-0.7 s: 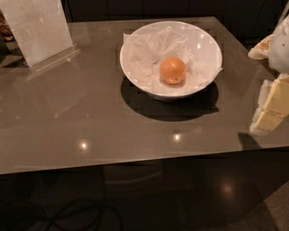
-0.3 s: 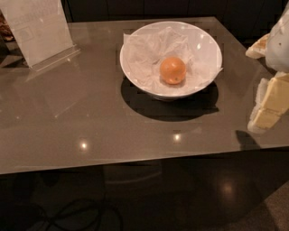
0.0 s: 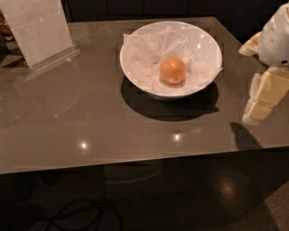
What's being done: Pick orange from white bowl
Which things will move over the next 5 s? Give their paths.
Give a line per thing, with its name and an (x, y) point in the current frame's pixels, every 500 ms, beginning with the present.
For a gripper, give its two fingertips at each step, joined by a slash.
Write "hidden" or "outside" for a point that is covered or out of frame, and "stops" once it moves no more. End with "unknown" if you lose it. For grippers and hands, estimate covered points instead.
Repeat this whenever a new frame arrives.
robot gripper: (248, 122)/(240, 52) (231, 105)/(222, 45) (220, 97)/(211, 42) (211, 93)/(202, 42) (202, 89)/(193, 42) (197, 84)/(189, 41) (192, 78)/(186, 43) (190, 80)/(184, 42) (188, 81)/(183, 42) (184, 84)/(178, 47) (179, 85)/(174, 51)

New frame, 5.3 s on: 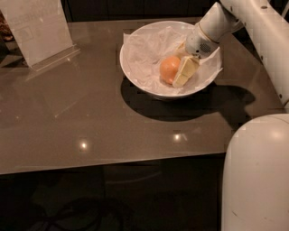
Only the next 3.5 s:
orange: (173, 70) (173, 71) (172, 71) (173, 70) (173, 62) (174, 58) (175, 54) (175, 51)
robot gripper: (176, 85)/(173, 55) (173, 85)/(173, 58) (172, 84)/(173, 59) (173, 82)/(173, 57) (173, 75)/(172, 50) (174, 72)/(172, 45) (176, 69)/(172, 39) (177, 67)/(172, 36)

